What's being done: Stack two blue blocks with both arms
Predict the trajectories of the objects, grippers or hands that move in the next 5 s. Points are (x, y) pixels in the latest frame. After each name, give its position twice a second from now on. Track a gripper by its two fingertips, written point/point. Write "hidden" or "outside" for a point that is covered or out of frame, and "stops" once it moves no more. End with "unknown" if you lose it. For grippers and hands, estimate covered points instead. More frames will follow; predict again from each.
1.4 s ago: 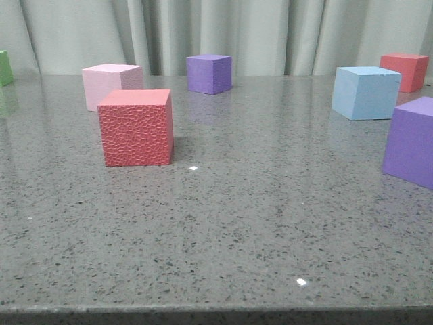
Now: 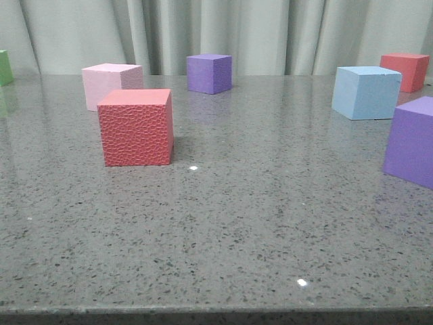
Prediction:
light blue block: (366, 92) (366, 92) (366, 92) (366, 92) (366, 92) (366, 92) (366, 92) (366, 92) (367, 92) (365, 85) (328, 61)
robot's right gripper: outside outside outside outside outside outside (366, 19)/(417, 20) (344, 71)/(389, 73) (345, 83)/(380, 84) (343, 81)/(378, 82) (303, 37)/(339, 42)

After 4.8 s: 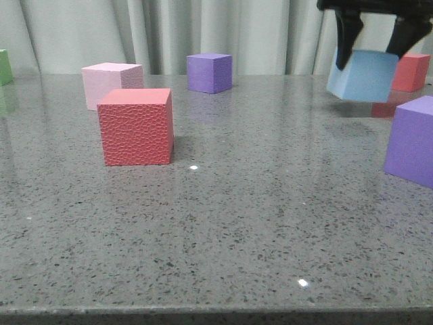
light blue block: (363, 75) (275, 39) (223, 77) (219, 82) (215, 88) (213, 90) (211, 91) stops
robot's right gripper: (336, 62)/(372, 65) (250, 27)/(286, 34) (203, 64)/(238, 71) (195, 54)/(228, 63) (196, 76)/(230, 85) (183, 58)/(228, 73) (203, 10)/(252, 21) outside outside outside outside

